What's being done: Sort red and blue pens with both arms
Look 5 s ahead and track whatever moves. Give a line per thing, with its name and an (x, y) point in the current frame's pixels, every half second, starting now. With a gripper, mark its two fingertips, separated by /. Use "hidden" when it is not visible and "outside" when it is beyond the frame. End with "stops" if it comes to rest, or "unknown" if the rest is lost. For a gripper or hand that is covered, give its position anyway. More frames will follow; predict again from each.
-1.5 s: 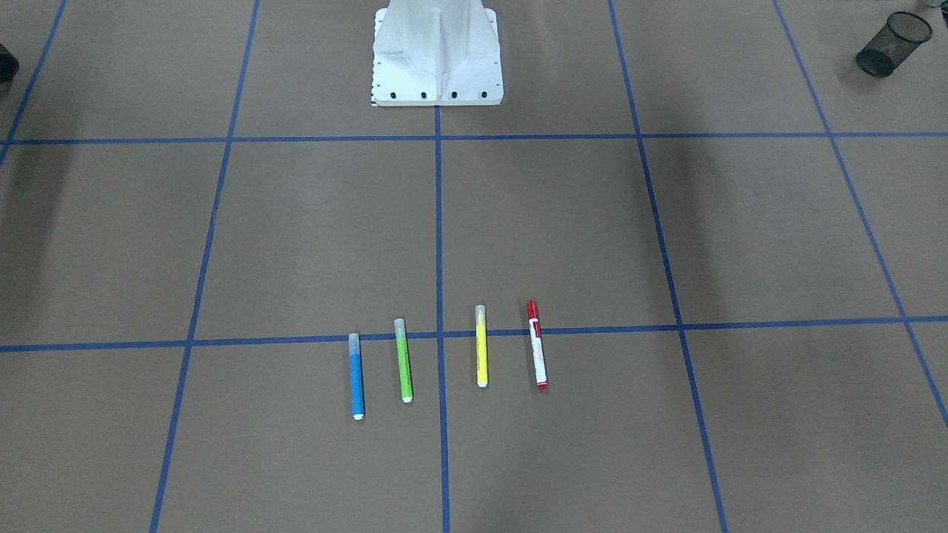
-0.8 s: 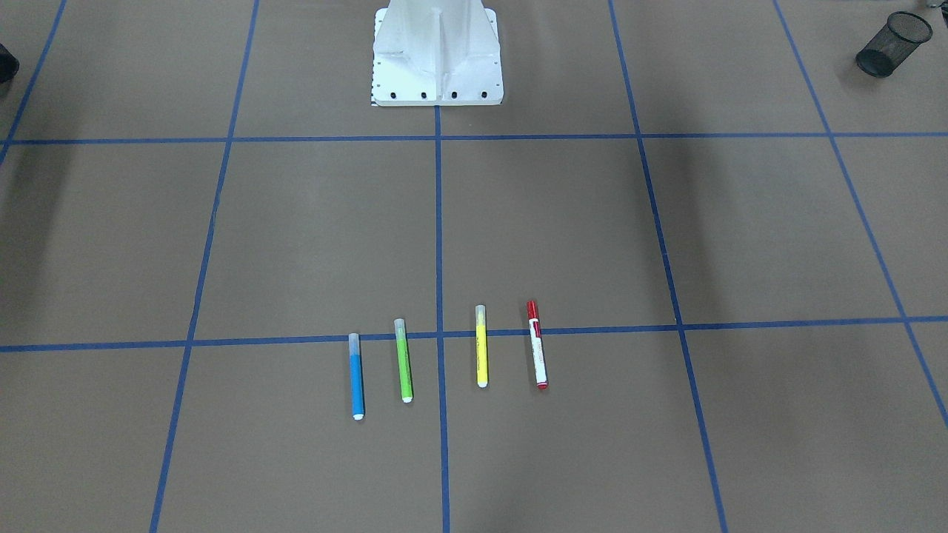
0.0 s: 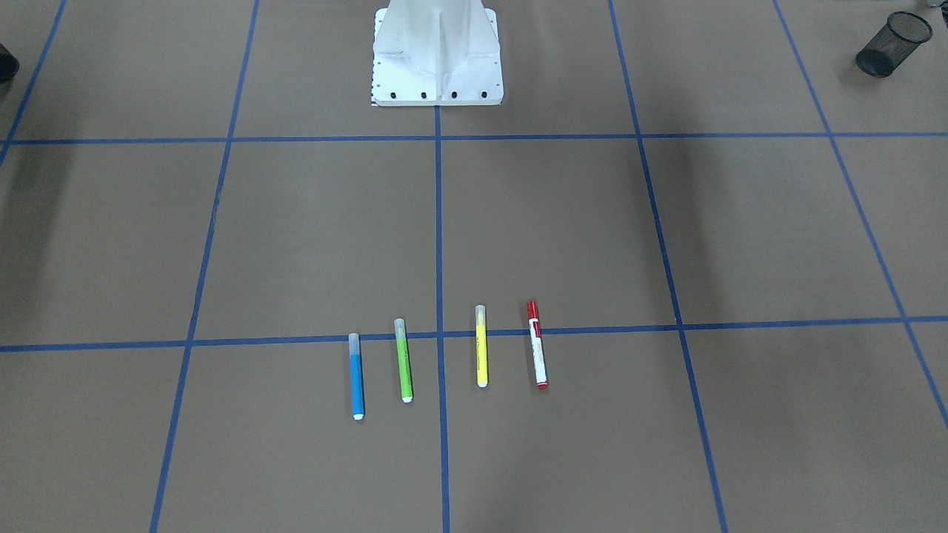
robot's left gripper: outside outside outside (929, 280)/(861, 265) (753, 301)/(689, 286) (614, 300)/(553, 294) (569, 322)/(512, 318) (554, 320)/(506, 317) (549, 319)/(509, 316) (544, 320)/(517, 319) (538, 321)/(523, 320)
robot's right gripper: outside outside outside outside outside (13, 260)/outside (34, 262)/outside (54, 271)/outside (61, 276)/outside stops

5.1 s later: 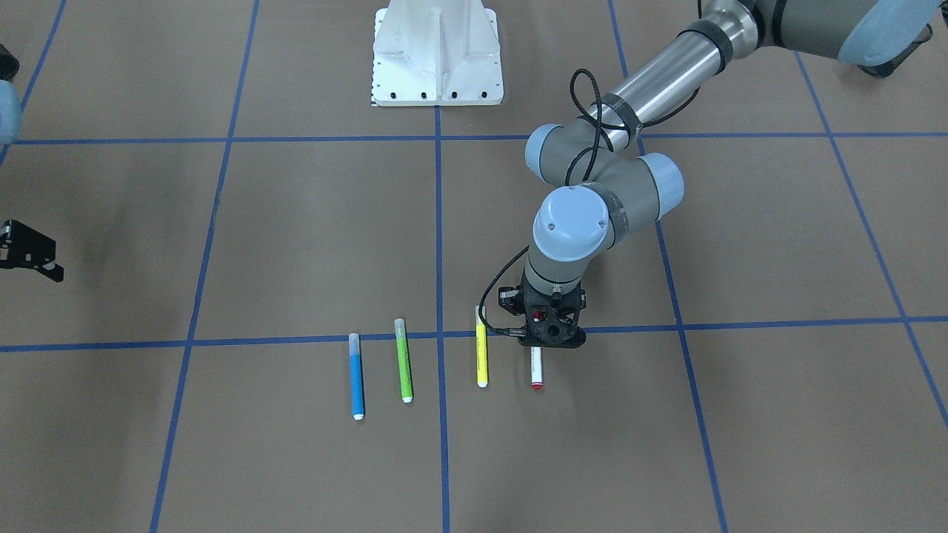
red and white marker pen: (536, 345) (590, 374) (642, 401) (685, 415) (718, 425) (718, 425) (718, 425) (718, 424) (718, 424) (734, 415) hidden
robot's left gripper: (535, 320)/(525, 320) (555, 333)/(545, 333) (633, 368)/(622, 369) (692, 384)/(681, 384) (704, 387)/(692, 388) (704, 387)/(693, 388) (704, 387)/(693, 388) (705, 386)/(693, 387) (705, 386)/(694, 387) (709, 383)/(698, 384) (774, 362)/(764, 364)
robot's right gripper: (62, 276)/outside (91, 284)/(26, 303) (231, 311)/(168, 327) (350, 333)/(290, 339) (371, 343)/(318, 347) (365, 351)/(323, 354) (365, 349)/(334, 351) (370, 344)/(341, 346) (361, 344)/(351, 345) (360, 354)/(349, 354) (289, 342)/(278, 342)

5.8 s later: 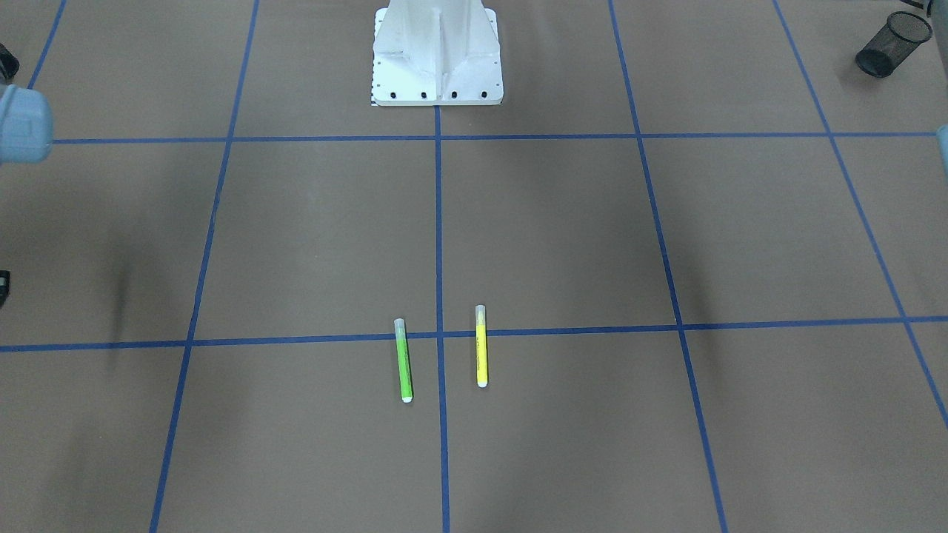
red and white marker pen: hidden hidden hidden hidden hidden hidden (941, 2) (931, 0) (919, 0) stops

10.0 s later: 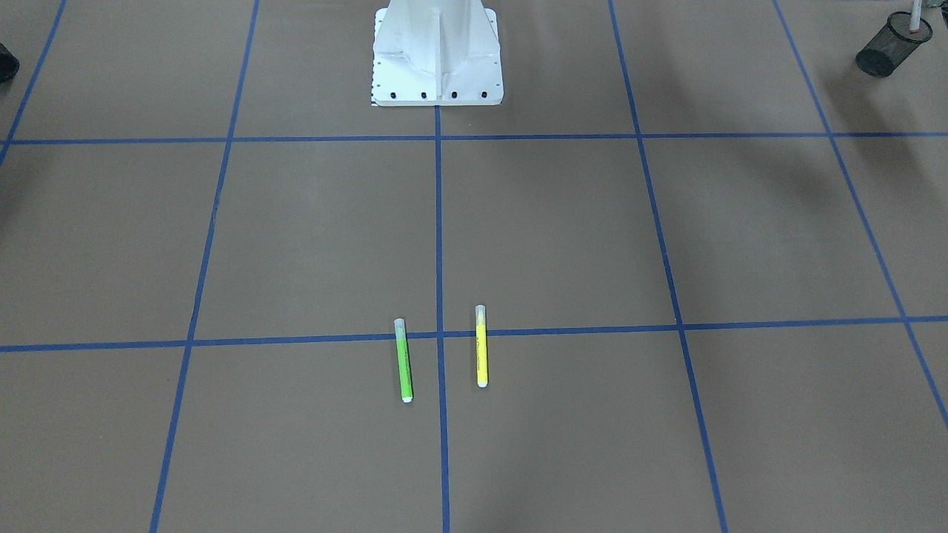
red and white marker pen: (917, 4) (910, 15) (903, 25) (896, 36) stops

